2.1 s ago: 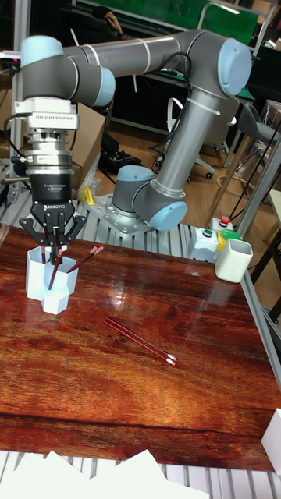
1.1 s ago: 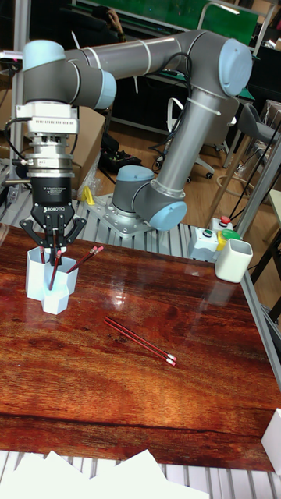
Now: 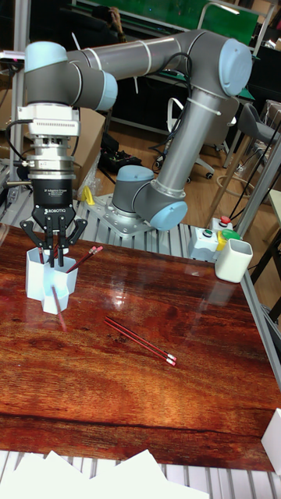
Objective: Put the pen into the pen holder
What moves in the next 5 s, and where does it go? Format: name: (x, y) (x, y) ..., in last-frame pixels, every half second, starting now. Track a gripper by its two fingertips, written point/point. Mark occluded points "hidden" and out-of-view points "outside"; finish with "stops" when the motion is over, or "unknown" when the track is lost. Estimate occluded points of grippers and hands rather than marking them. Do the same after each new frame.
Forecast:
red pencil with pink eraser: (59, 309) (70, 317) (82, 326) (88, 331) stops
light blue hexagonal pen holder: (51, 281) (51, 281) (51, 281) (50, 281) (48, 282) (46, 282) stops
black two-finger gripper: (52, 267)/(62, 266) (52, 267)/(62, 266) (52, 267)/(62, 266) (53, 267)/(62, 267) (53, 267)/(60, 267) (53, 268)/(58, 268) (50, 265)/(54, 266) (44, 259)/(48, 259) (39, 252)/(43, 253) (35, 246)/(39, 247) (32, 240)/(35, 241)

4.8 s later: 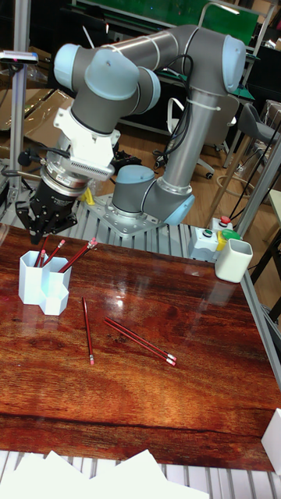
black two-finger gripper: (33, 243)/(36, 244) (30, 236)/(34, 237) (31, 231)/(35, 231) (38, 227)/(41, 228) (43, 229)/(46, 230) (47, 235)/(50, 235) (58, 234)/(61, 235) (73, 229)/(77, 229) (92, 267)/(96, 268) (102, 298)/(106, 298) (96, 300)/(100, 299)

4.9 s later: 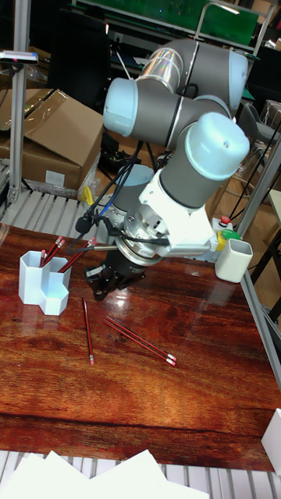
black two-finger gripper: (97, 299)/(101, 299) (93, 301)/(97, 301) (89, 303)/(94, 302) (87, 314)/(99, 312) (86, 299)/(99, 298) (85, 290)/(98, 288) (84, 284)/(97, 282) (82, 283)/(95, 282) (81, 285)/(94, 283) (81, 301)/(94, 300) (82, 319)/(95, 318)

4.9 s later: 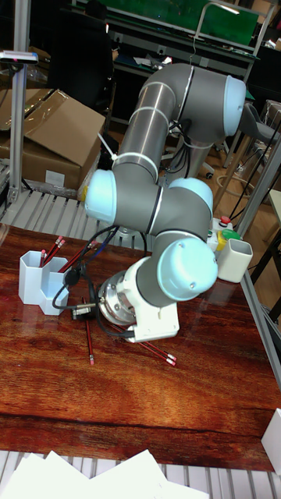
red pencil with pink eraser: (88, 331) (88, 331) (88, 331) (87, 331) (86, 331) (87, 324) (88, 318) (89, 312) (89, 308) (88, 303) (87, 299)
black two-finger gripper: (82, 317)/(95, 317) (83, 325)/(95, 324) (83, 328)/(94, 327) (83, 330)/(92, 330) (83, 333)/(90, 332) (85, 327)/(91, 326) (87, 320)/(93, 319) (88, 315)/(93, 313) (89, 309)/(93, 307) (88, 304)/(93, 302) (86, 299)/(91, 298)

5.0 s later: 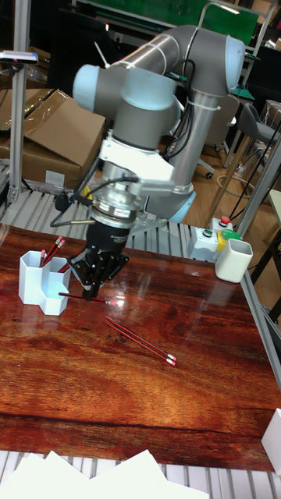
red pencil with pink eraser: (87, 299) (83, 295) (79, 292) (74, 289) (72, 289) (72, 286) (72, 279) (73, 273) (72, 272) stops
black two-finger gripper: (86, 299)/(91, 298) (82, 296)/(87, 295) (78, 293)/(83, 291) (74, 289)/(79, 288) (72, 290)/(77, 289) (71, 286)/(77, 284) (72, 278)/(77, 276) (72, 272)/(78, 270) (71, 271)/(77, 269) stops

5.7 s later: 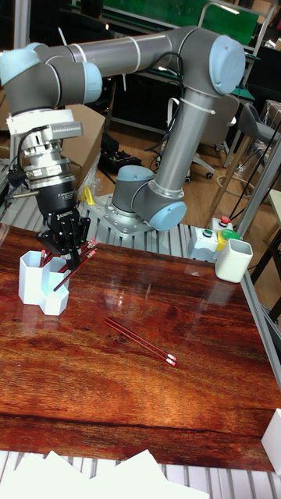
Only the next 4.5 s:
red pencil with pink eraser: (74, 271) (74, 273) (74, 274) (74, 276) (73, 277) (72, 278) (70, 279) (67, 279) stops
black two-finger gripper: (72, 271)/(77, 268) (72, 272)/(77, 269) (72, 274)/(77, 271) (72, 275)/(77, 272) (71, 276)/(76, 273) (70, 277)/(75, 274) (68, 278)/(73, 275) (64, 278)/(69, 275) stops

